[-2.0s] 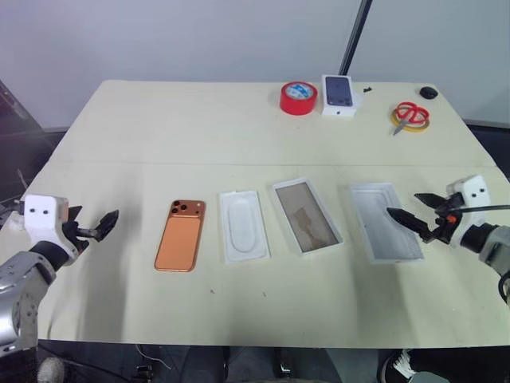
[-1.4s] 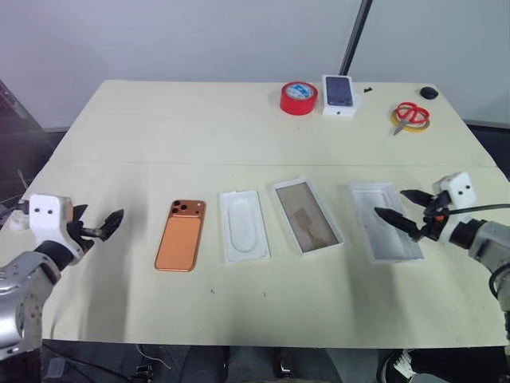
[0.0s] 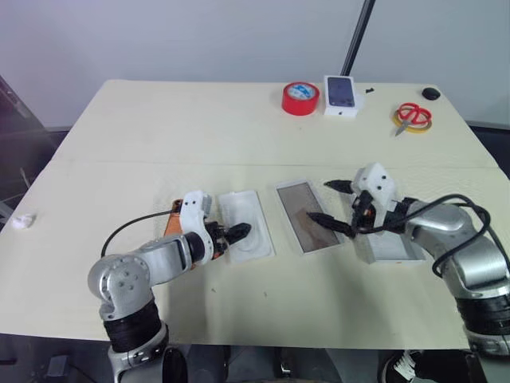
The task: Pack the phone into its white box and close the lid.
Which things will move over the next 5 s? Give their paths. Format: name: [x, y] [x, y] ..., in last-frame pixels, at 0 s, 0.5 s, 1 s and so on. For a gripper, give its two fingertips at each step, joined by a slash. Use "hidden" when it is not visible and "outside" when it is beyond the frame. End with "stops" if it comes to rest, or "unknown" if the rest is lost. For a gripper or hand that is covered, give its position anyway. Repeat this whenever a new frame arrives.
white insert tray: [246, 226] [236, 211] [224, 193] [232, 182] [261, 203] [268, 212] [268, 213] [267, 214] stops
white box base with brown interior: [307, 216] [301, 218] [295, 219] [274, 217] [269, 216] [269, 216] [269, 216] [268, 216] stops
left gripper: [251, 227]/[229, 232] [228, 211]/[221, 216] [211, 194]/[206, 200] [217, 183]/[213, 191] [247, 202]/[243, 210] [255, 200]/[250, 206] [210, 196]/[194, 195] [191, 204]/[169, 197] [181, 211]/[155, 205] [171, 218]/[141, 212] [174, 221]/[145, 223]
right gripper: [307, 213]/[324, 184] [301, 241]/[310, 218] [295, 255]/[299, 246] [269, 260]/[270, 239] [294, 235]/[298, 212] [305, 216]/[309, 199] [278, 192]/[281, 188] [259, 188]/[262, 185] [247, 192]/[250, 190] [235, 196]/[238, 194] [219, 215]/[221, 212]

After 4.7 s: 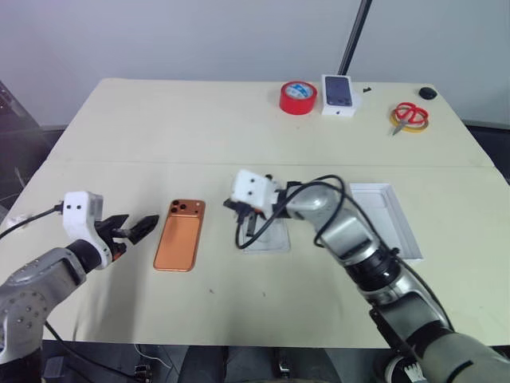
orange phone: [180, 235] [186, 235] [191, 234] [192, 233] [190, 233] [213, 216] [253, 199] [263, 208] [264, 213] [265, 216] [280, 218]
white box base with brown interior: [264, 217] [264, 217] [264, 217] [264, 217] [264, 217] [266, 217] [268, 218] [266, 218] [266, 218] [266, 218] [281, 220]
left gripper: [159, 215]/[129, 215] [183, 224]/[156, 229] [204, 230]/[176, 238] [208, 231]/[179, 239] [197, 232]/[179, 239] [210, 219]/[204, 225] [250, 202]/[244, 208] [252, 207]/[244, 214] [231, 204]/[224, 211] [224, 208]/[218, 214] [252, 218]/[249, 222]
right gripper: [223, 203]/[226, 201] [216, 223]/[218, 219] [212, 235]/[213, 230] [211, 235]/[212, 230] [211, 232]/[211, 228] [236, 216]/[238, 212] [288, 194]/[291, 191] [311, 191]/[314, 189] [309, 193]/[313, 191] [303, 203]/[306, 200] [307, 219]/[309, 215]

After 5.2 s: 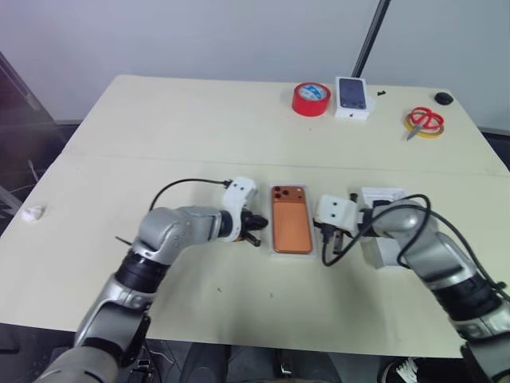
orange phone: [291, 219] [324, 232] [324, 232] [324, 232] [324, 232] [324, 232] [324, 232] [324, 232] [324, 232] [324, 232] hidden
white box base with brown interior: [292, 221] [326, 234] [326, 234] [326, 234] [326, 234] [326, 234] [326, 234] [326, 234] [326, 234] [326, 234] hidden
white box lid with orange phone picture: [386, 223] [386, 223] [386, 223] [386, 223] [379, 204] [343, 190] [294, 206] [290, 214] [300, 217] [310, 220] [317, 223]
left gripper: [268, 221]/[265, 224] [302, 235]/[298, 237] [258, 217]/[254, 220] [268, 234]/[265, 237] [275, 243]/[271, 246] [264, 226]/[261, 228] [258, 206]/[255, 209] [272, 204]/[269, 207] [280, 207]/[276, 210] [287, 210]/[284, 213] [291, 214]/[288, 217]
right gripper: [313, 224]/[315, 220] [349, 237]/[351, 233] [361, 232]/[371, 212] [360, 230]/[369, 226] [358, 209]/[366, 210] [331, 189]/[338, 192] [287, 201]/[293, 207] [293, 204]/[298, 209] [314, 207]/[317, 208] [335, 209]/[336, 207] [341, 212]/[343, 209]

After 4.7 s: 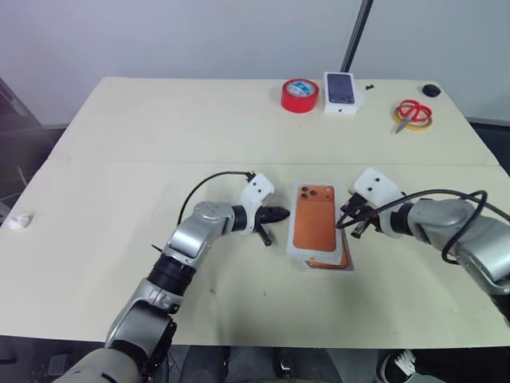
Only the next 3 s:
white box lid with orange phone picture: [315, 222] [318, 224] [322, 226] [326, 228] stops
left gripper: [290, 212]/[287, 215] [292, 215]/[289, 218] [295, 219]/[291, 221] [297, 221]/[294, 223] [292, 215]/[288, 218] [302, 211]/[299, 213] [284, 203]/[281, 205]
right gripper: [339, 210]/[341, 207] [342, 213]/[344, 210] [345, 217]/[346, 214] [347, 219]/[348, 216] [357, 217]/[360, 214] [355, 236]/[358, 234] [352, 230]/[355, 228]

